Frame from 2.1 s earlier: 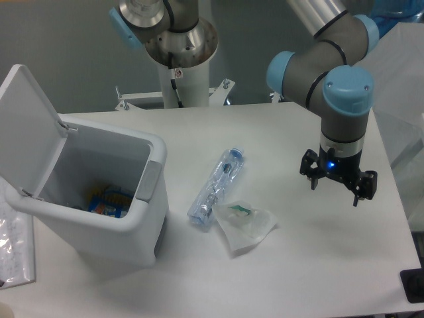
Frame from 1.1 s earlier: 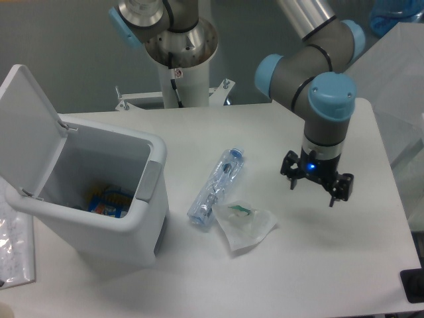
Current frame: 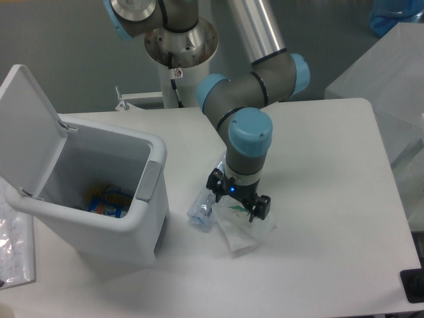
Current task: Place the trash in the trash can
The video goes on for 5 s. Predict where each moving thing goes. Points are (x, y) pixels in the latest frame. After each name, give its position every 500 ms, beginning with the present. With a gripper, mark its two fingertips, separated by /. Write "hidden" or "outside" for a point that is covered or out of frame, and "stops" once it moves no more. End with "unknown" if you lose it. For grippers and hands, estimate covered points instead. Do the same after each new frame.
clear plastic bag: (245, 226) (246, 225) (263, 237) (280, 248) (289, 255) (259, 235) (191, 188) (119, 160) (102, 184) (116, 200) (116, 200)
gripper: (249, 218)/(219, 200) (230, 214)/(229, 213) (236, 216)/(236, 216) (256, 236)/(256, 236) (274, 242)/(274, 242) (245, 219)/(245, 219) (174, 158)/(174, 158) (96, 127)/(96, 127) (90, 139)/(55, 108) (169, 144)/(124, 119) (249, 189)/(204, 169)

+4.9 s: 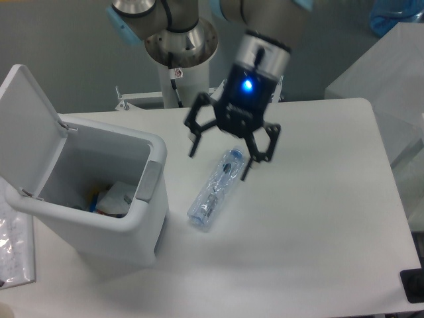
clear plastic bottle: (216, 188) (216, 188) (216, 188) (218, 189) (219, 189) (218, 190) (213, 192) (219, 205) (232, 216) (210, 197) (151, 176)
gripper: (243, 177)/(197, 156) (246, 198)/(206, 180) (223, 202)/(187, 186) (224, 213)/(192, 197) (217, 219)/(187, 202) (213, 218)/(188, 205) (206, 218)/(196, 213) (212, 234)/(201, 229) (225, 247)/(212, 241) (207, 233)/(190, 223) (148, 186)/(130, 170)

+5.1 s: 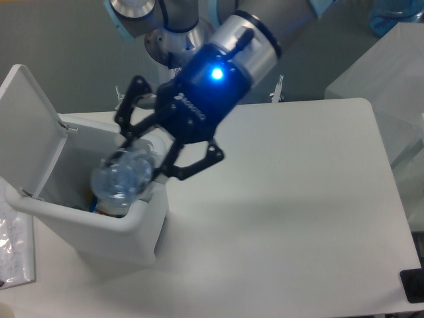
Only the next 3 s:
clear plastic bottle: (135, 171) (72, 162) (78, 179) (88, 189) (101, 194) (107, 196) (107, 196)
gripper: (136, 185)/(119, 169) (57, 168)/(42, 151) (67, 178)/(53, 157) (125, 191)/(90, 150) (277, 197)/(229, 171) (326, 228)/(278, 211) (324, 219)/(284, 200)

